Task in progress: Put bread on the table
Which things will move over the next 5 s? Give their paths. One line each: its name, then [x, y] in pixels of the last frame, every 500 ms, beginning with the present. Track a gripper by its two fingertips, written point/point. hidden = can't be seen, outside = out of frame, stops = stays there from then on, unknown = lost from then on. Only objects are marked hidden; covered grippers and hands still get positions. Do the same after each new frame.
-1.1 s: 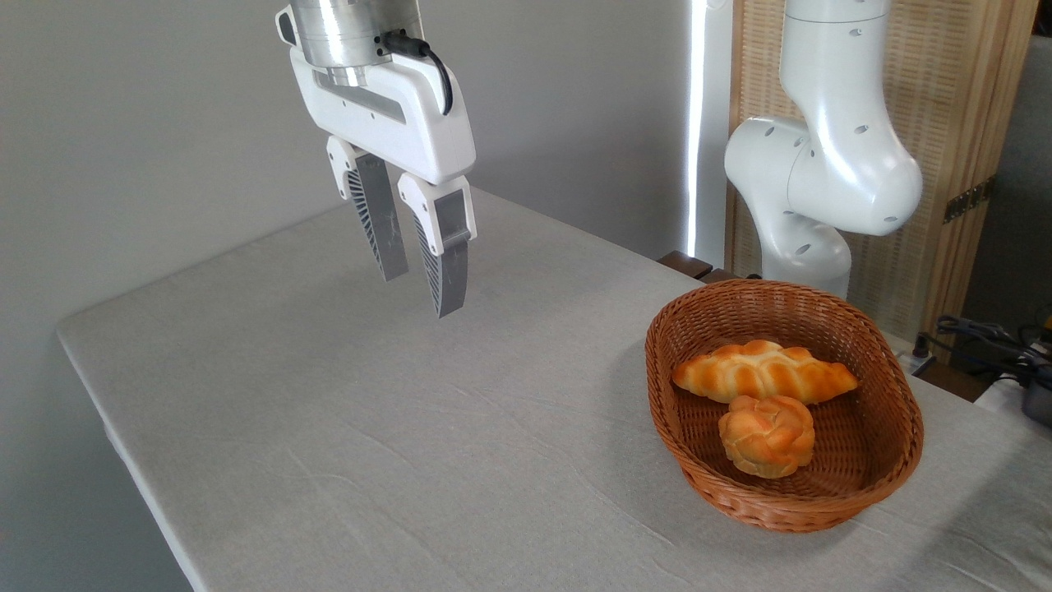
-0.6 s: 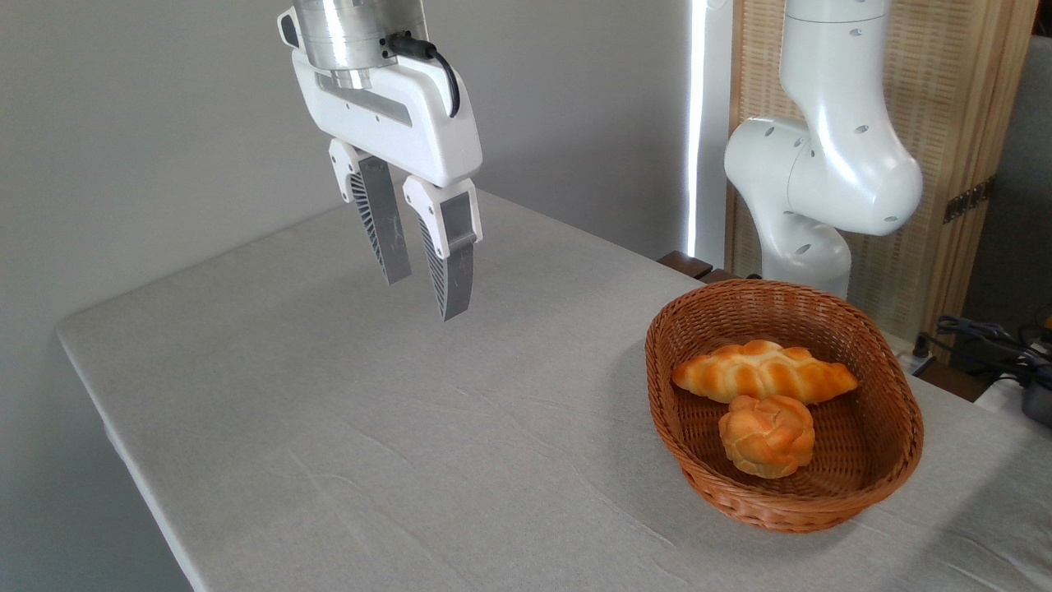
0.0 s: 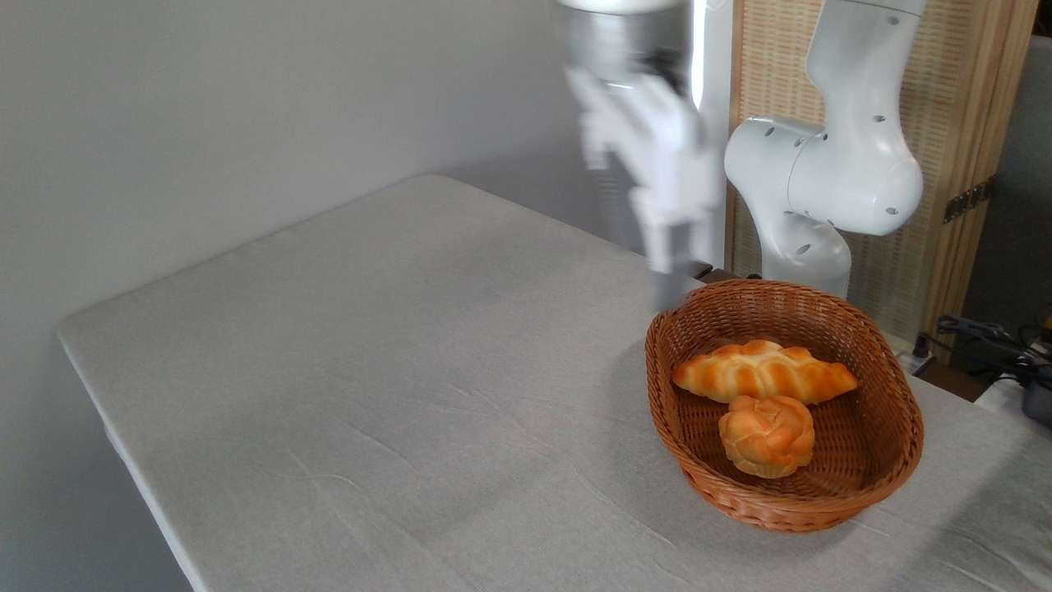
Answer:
round knotted bread roll: [766, 436] [766, 436] [766, 436] [765, 433] [763, 428] [719, 376] [540, 342] [414, 346] [395, 361] [388, 375] [388, 375]
robot gripper: [630, 270]/[671, 309] [782, 319]/[792, 370] [777, 384]/[779, 441] [772, 397]/[770, 453] [766, 396]/[761, 450] [721, 355]/[718, 383] [540, 325]/[545, 339] [410, 326]/[425, 341] [383, 319]/[417, 346] [368, 298]/[427, 340] [386, 275]/[446, 314]

